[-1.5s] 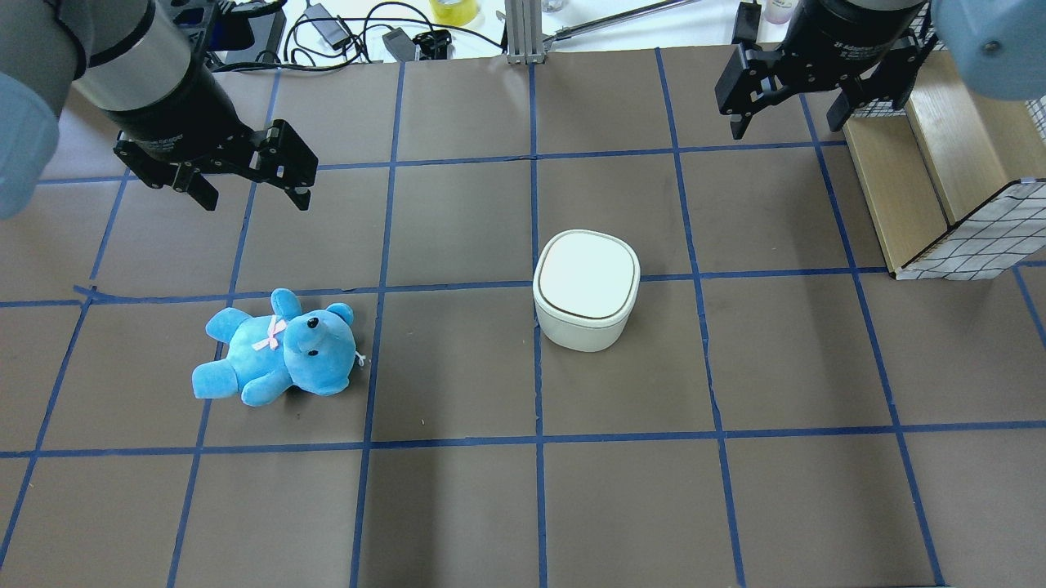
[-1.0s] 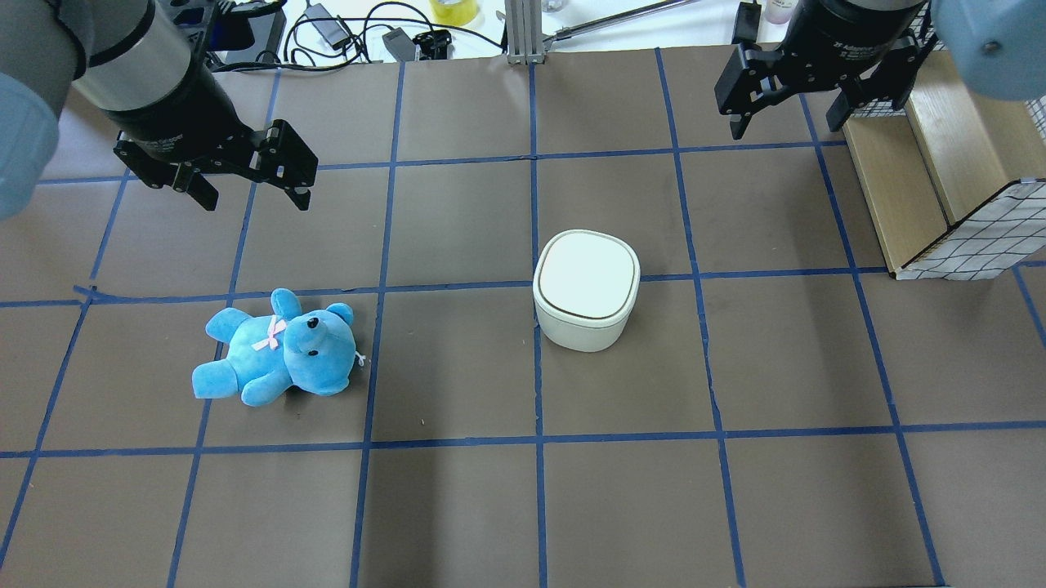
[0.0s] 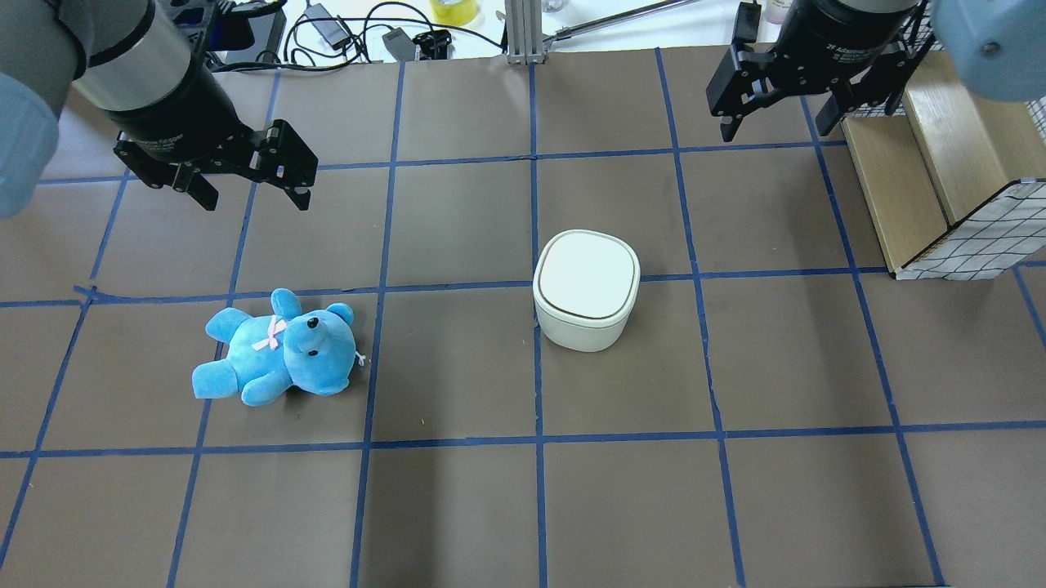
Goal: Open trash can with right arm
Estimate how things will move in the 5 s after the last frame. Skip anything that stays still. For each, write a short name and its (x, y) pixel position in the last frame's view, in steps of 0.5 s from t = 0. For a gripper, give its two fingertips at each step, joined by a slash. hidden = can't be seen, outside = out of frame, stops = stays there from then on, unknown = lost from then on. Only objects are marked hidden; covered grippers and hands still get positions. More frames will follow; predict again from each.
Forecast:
robot's right gripper: (729, 132)/(818, 128) (711, 128)/(799, 132) (648, 143)/(734, 153) (593, 207)/(632, 209) (620, 298)/(620, 298) (615, 269)/(615, 269) (610, 253)/(610, 253) (610, 270)/(610, 270) (614, 289)/(614, 289) (615, 279)/(615, 279) (622, 255)/(622, 255)

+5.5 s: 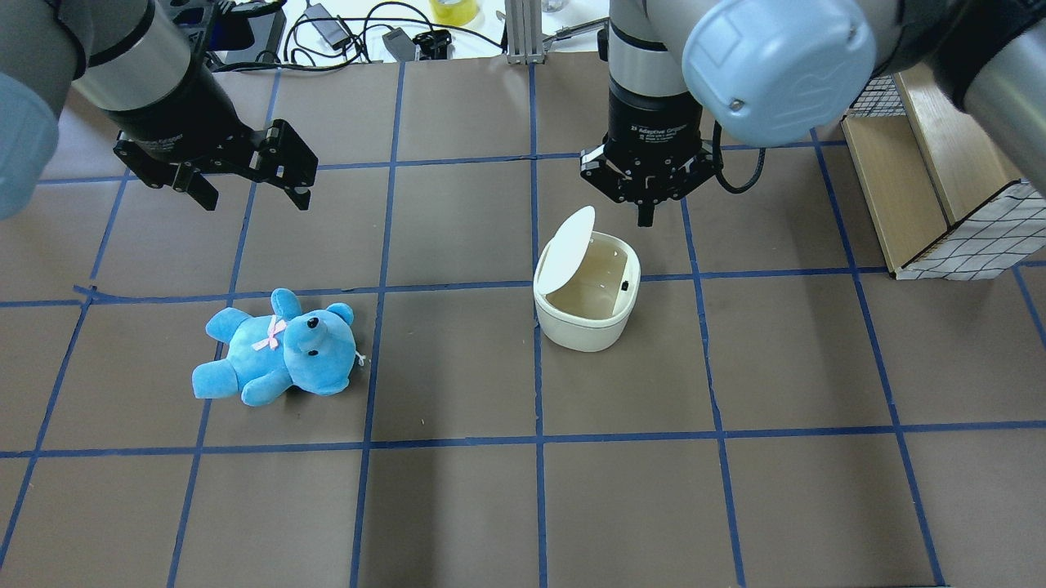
robot's right gripper: (645, 219)/(645, 219) (705, 183)/(712, 182) (729, 164)/(792, 149) (734, 144)/(817, 127) (745, 143)/(832, 125) (749, 146)/(834, 125) (743, 155)/(825, 133) (741, 167)/(825, 144) (762, 153)/(848, 135) (762, 150)/(850, 139) (741, 151)/(831, 144)

